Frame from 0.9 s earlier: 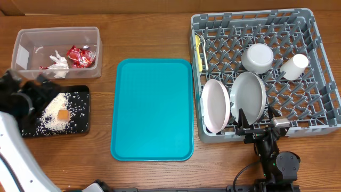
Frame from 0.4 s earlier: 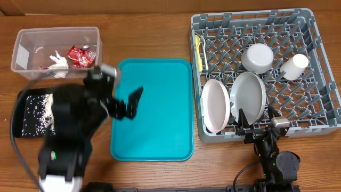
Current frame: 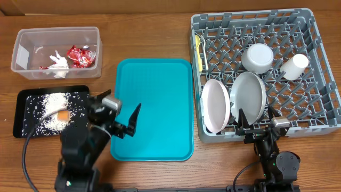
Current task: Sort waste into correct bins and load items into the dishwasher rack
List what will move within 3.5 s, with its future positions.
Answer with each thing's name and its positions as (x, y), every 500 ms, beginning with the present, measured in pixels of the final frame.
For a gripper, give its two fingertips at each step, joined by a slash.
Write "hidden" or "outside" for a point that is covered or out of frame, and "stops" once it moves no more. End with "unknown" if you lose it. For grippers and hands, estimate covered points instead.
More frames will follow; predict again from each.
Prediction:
robot's left gripper: (110, 92)/(139, 105) (91, 106)/(122, 109) (91, 114)/(120, 113) stops

